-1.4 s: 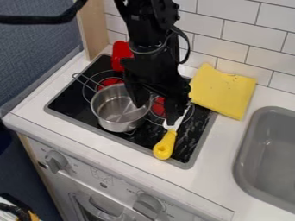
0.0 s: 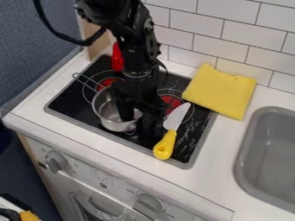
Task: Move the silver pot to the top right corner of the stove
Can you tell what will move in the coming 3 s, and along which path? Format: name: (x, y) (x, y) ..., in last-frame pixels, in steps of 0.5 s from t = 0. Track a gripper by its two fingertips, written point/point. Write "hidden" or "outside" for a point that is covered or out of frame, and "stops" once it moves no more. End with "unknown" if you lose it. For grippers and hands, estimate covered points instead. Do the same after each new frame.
silver pot: (121, 107) (121, 107) (121, 107) (120, 109) (119, 112) (128, 111) (183, 92)
black robot gripper: (128, 121)/(146, 135) (131, 119)/(145, 128) (134, 118)/(143, 121) (136, 120)/(144, 122) (138, 125)/(145, 129) (151, 124)/(157, 130) (205, 103)/(212, 109)

